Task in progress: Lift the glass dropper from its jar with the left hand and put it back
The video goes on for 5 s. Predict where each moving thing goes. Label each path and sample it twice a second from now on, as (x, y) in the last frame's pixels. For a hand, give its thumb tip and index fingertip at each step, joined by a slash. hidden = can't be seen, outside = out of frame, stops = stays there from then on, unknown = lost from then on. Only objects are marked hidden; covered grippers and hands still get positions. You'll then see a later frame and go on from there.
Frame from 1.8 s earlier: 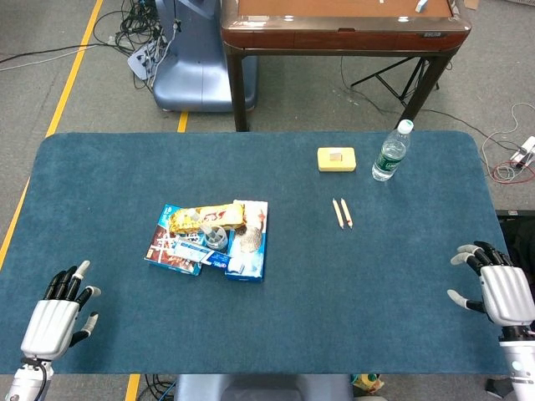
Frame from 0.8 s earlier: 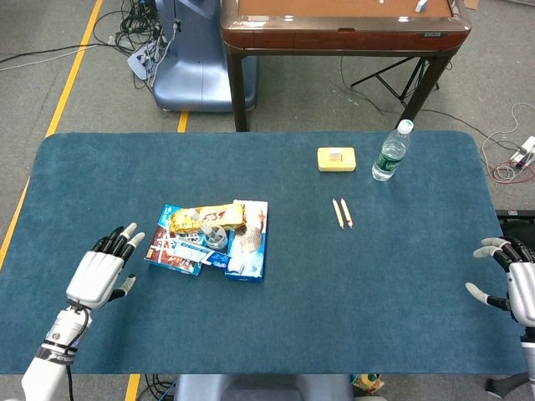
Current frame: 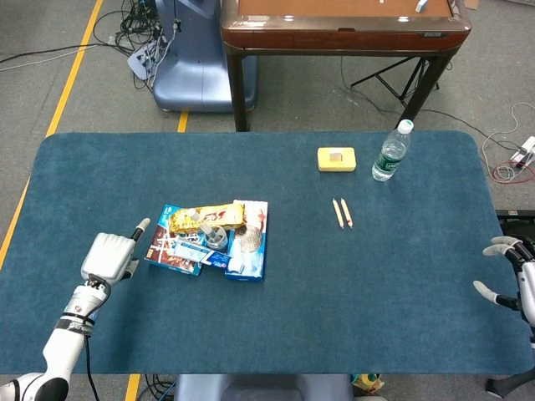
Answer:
left robot hand: (136, 261)/(148, 220) (147, 254)/(162, 214) (162, 250)/(181, 212) (177, 250)/(197, 213) (192, 251)/(213, 216) (194, 249)/(214, 212) (189, 248)/(210, 211) (174, 248)/(193, 208) (159, 250)/(166, 202) (163, 253)/(161, 208) (176, 252)/(171, 217)

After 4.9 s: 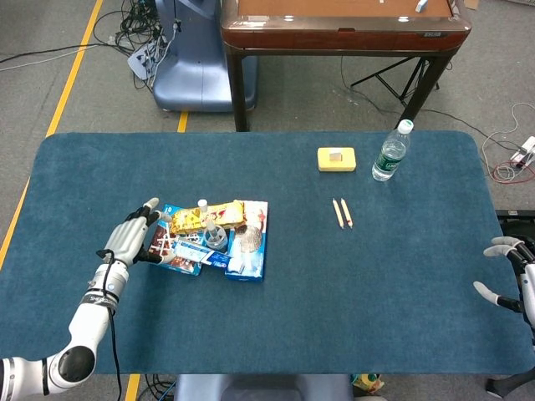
left robot hand: (174, 256)/(171, 220) (186, 245)/(182, 211) (201, 239)/(201, 209) (211, 234)/(209, 210) (213, 227)/(209, 208) (210, 220)/(206, 207) stops

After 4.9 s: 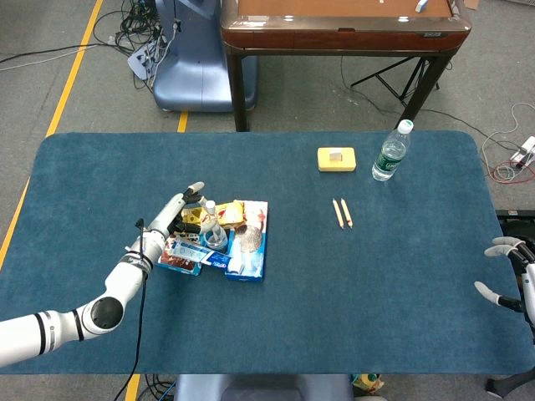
glass dropper with white cap: (214, 223) (210, 217) (206, 210) (185, 234) (189, 220) (174, 231) (185, 225) (169, 233) (173, 227) (172, 218) (180, 214)
left robot hand: (215, 221)/(210, 210) (208, 216)/(203, 201) (201, 207)/(195, 188) (183, 235)/(179, 214) (182, 218)/(181, 203) (172, 231)/(169, 212) (176, 222)/(176, 208) (166, 234)/(164, 216) (166, 226)/(167, 211) (166, 218)/(166, 204) (176, 214)/(174, 198)
right robot hand: (476, 282)/(486, 252) (473, 284)/(482, 254) (472, 285)/(481, 254) (470, 286)/(479, 255) stops

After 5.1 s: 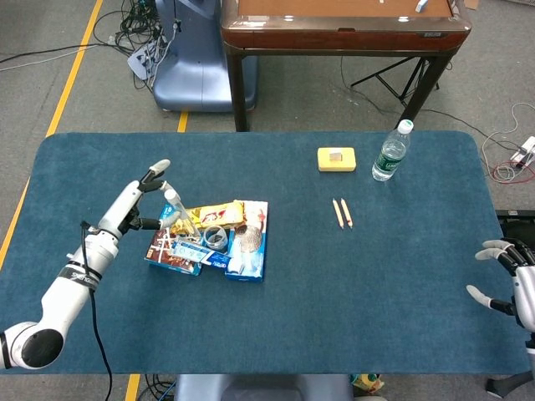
glass dropper with white cap: (183, 214) (197, 216) (197, 218) (199, 222) (200, 225) (198, 227) (199, 231) (203, 232) stops
left robot hand: (179, 213)/(177, 197) (194, 214)/(191, 199) (194, 216)/(192, 202) (195, 221)/(193, 206) (196, 224)/(193, 209) (194, 228)/(191, 215) (196, 233)/(193, 219) (200, 237)/(200, 222) (202, 237)/(203, 215) (189, 233)/(186, 194) (155, 232)/(151, 185)
right robot hand: (468, 287)/(476, 256) (471, 285)/(481, 255) (475, 284)/(484, 254) (475, 284)/(485, 253) (476, 283)/(486, 253) (475, 284)/(485, 253) (476, 283)/(487, 252) (478, 283)/(488, 252) (479, 283)/(489, 252) (476, 284)/(486, 253) (472, 285)/(481, 255)

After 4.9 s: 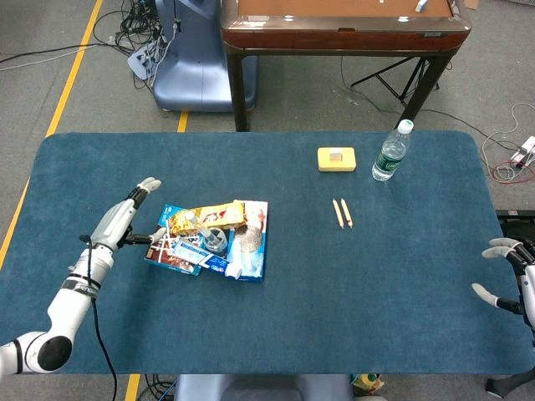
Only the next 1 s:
left robot hand: (165, 229)/(160, 183) (119, 243)/(115, 195) (75, 282)/(75, 242)
right robot hand: (473, 285)/(483, 254) (466, 287)/(473, 257) (460, 289)/(466, 259)

